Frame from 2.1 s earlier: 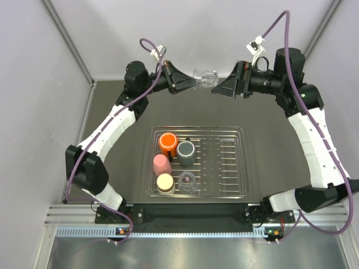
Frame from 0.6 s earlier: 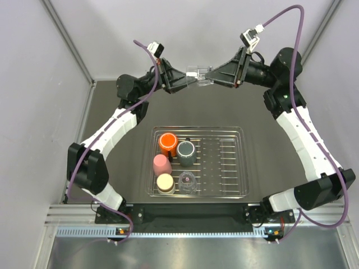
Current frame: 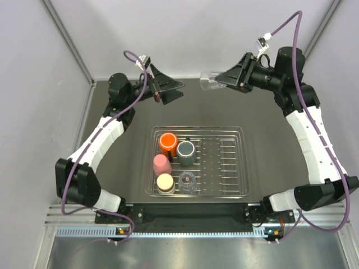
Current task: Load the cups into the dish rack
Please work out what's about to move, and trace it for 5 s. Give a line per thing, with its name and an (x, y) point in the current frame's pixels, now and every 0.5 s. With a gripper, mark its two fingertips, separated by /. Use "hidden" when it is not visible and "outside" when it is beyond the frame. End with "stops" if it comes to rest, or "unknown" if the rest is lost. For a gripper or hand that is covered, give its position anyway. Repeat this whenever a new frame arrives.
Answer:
small clear glass cup: (213, 80) (223, 121) (231, 156) (231, 159) (231, 160) (231, 160) (232, 156) (232, 151) (232, 151) (232, 151) hidden
robot's left gripper: (183, 93)/(183, 84) (173, 103)/(180, 93) (173, 105)/(180, 95) (173, 107)/(180, 97) (172, 108)/(179, 98) (172, 109)/(179, 99) (172, 110)/(179, 99) (172, 113)/(178, 102) (172, 115)/(178, 103) (171, 120)/(178, 108) (169, 126)/(177, 114)
robot's right gripper: (216, 79)/(221, 82) (224, 133)/(234, 132) (227, 157)/(237, 154) (229, 159)/(238, 157) (226, 161)/(235, 159) (224, 162)/(237, 160) (221, 157)/(240, 153) (223, 148)/(238, 146) (225, 147)/(236, 151) (226, 142)/(232, 147) (228, 145)/(229, 145)

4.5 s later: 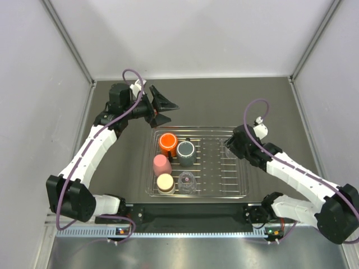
small clear glass cup: (232, 151) hidden hidden (222, 118) (223, 120) (225, 122) (226, 122) (229, 123) (234, 143) (234, 163) (232, 166)
robot's left gripper: (171, 119)/(178, 107) (169, 126)/(177, 114) (171, 123)/(178, 111) (204, 111)/(208, 105) (216, 113)/(220, 111) (219, 117)/(222, 116) (219, 121)/(223, 119) (219, 122)/(223, 121) (229, 143)/(239, 146) (226, 158)/(237, 163) (227, 163)/(237, 168)
robot's right gripper: (226, 142)/(232, 147) (228, 145)/(229, 146) (228, 135)/(228, 135) (221, 116)/(221, 116) (224, 122)/(224, 122) (227, 123)/(227, 123) (227, 123)/(227, 123) (230, 118)/(234, 118) (273, 132)/(287, 142) (283, 144)/(297, 155) (282, 147)/(296, 158)

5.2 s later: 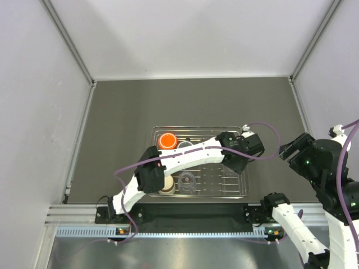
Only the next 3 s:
robot's left gripper: (226, 164)/(236, 170) (224, 162)/(234, 168) (223, 161)/(233, 167) (220, 159)/(236, 169) (219, 156)/(237, 166) (183, 128)/(205, 130) unknown
robot's right gripper: (282, 147)/(296, 158) (284, 147)/(298, 158) (285, 146)/(299, 158) (285, 146)/(300, 158) (284, 146)/(299, 157) (259, 155)/(280, 162) unknown

